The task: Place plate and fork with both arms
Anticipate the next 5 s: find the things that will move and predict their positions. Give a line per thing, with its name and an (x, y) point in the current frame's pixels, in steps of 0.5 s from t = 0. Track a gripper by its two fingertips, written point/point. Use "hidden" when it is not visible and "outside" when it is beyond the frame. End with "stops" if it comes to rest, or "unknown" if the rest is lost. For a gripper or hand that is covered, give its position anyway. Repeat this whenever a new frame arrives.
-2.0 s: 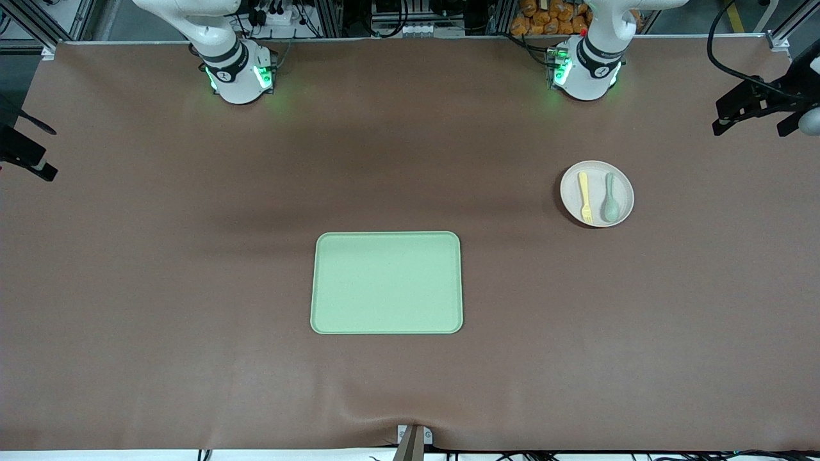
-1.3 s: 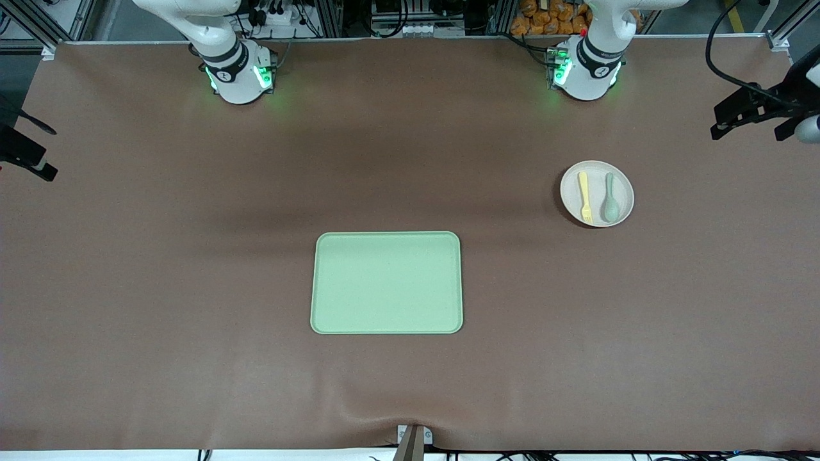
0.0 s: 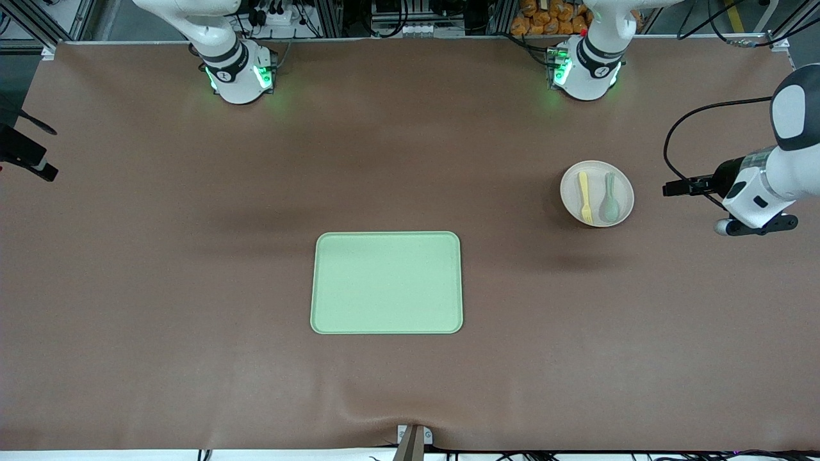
robot's left gripper: (665, 192)/(705, 187) (663, 199)/(700, 193) (659, 199)/(696, 194) (658, 198)/(695, 193) (649, 196)/(685, 193) (632, 198)/(666, 195) (621, 202)/(653, 198) (621, 201)/(651, 197) (617, 195)/(646, 192) (618, 194)/(644, 192) (625, 194)/(632, 193)

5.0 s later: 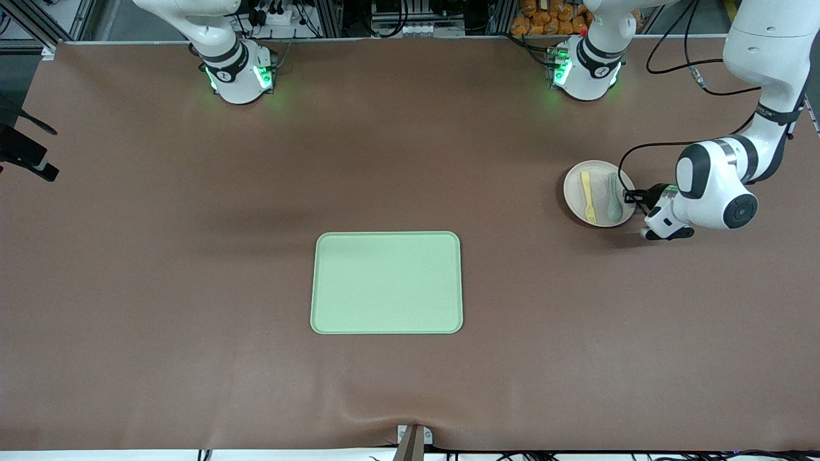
round beige plate: (600, 193) (598, 209) (582, 232) (543, 254) (494, 267) (455, 273) (416, 278) (405, 278) stops
yellow fork: (588, 197) (586, 213) (570, 237) (530, 259) (483, 271) (444, 277) (404, 283) (394, 283) stops
gray-green spoon: (614, 197) (614, 212) (600, 234) (562, 256) (513, 269) (474, 275) (435, 281) (424, 281) (418, 280) stops
robot's left gripper: (624, 194)/(632, 193) (629, 199)/(634, 199) (619, 232)/(621, 232) (582, 250)/(584, 250) (523, 266)/(524, 266) (480, 277)/(482, 278) (449, 276)/(451, 276) (435, 272)/(437, 272) (430, 271)/(432, 271) (431, 272)/(436, 272) (421, 277)/(448, 277)
robot's right gripper: (2, 172)/(54, 174) (2, 172)/(54, 175) (2, 172)/(54, 175) (2, 172)/(55, 175) (11, 179)/(62, 182) (28, 193)/(77, 197) (55, 214)/(98, 219) (79, 230)/(119, 235) (98, 247)/(138, 250) (151, 269)/(191, 268) (182, 275)/(223, 274)

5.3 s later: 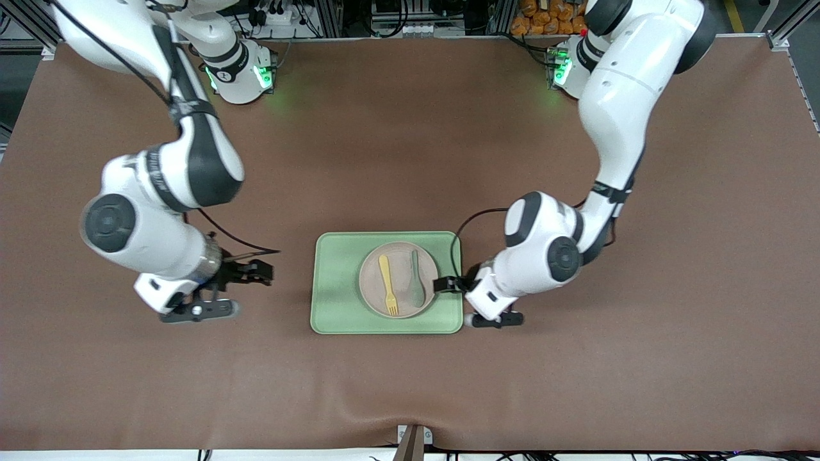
yellow fork: (388, 284) (388, 284) (388, 284) (388, 284) (388, 284) (388, 284) (388, 286) (388, 287) (382, 289) (358, 294) (335, 293)
robot's left gripper: (435, 290)/(467, 289) (569, 326)/(605, 318) (625, 324)/(662, 314) (688, 293)/(730, 282) (735, 207)/(790, 202) (745, 148)/(805, 148) (709, 131)/(767, 135) (719, 129)/(777, 132) (726, 136)/(786, 139) (719, 151)/(777, 153) (714, 153)/(772, 156)
robot's right gripper: (225, 286)/(267, 281) (293, 302)/(333, 295) (346, 302)/(379, 295) (359, 298)/(386, 292) (365, 294)/(390, 288) (372, 289)/(394, 285) (374, 289)/(394, 285) (382, 290)/(388, 289) (379, 291)/(385, 290) (353, 298)/(359, 297) (326, 300)/(332, 300)

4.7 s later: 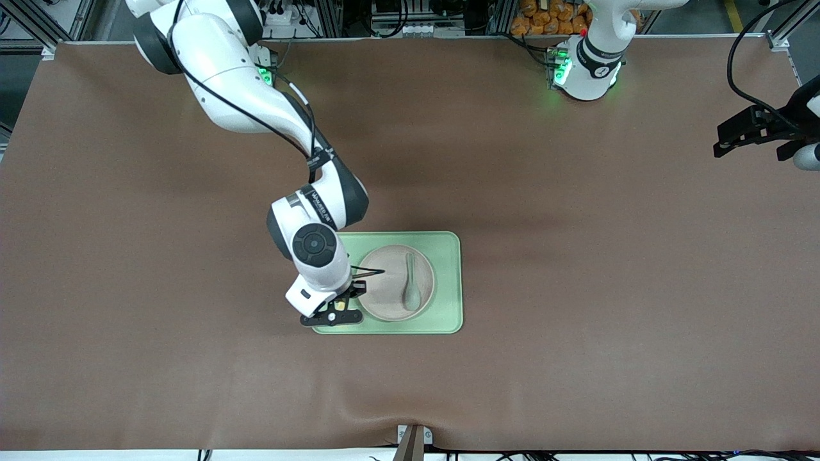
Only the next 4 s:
robot's right gripper: (335, 299)/(341, 298) (325, 297)/(330, 297) (329, 291)/(338, 291) (308, 294)/(341, 293) (240, 303)/(280, 304) (150, 282)/(196, 286) (67, 231)/(116, 235) (50, 192)/(98, 197) (26, 186)/(80, 190)

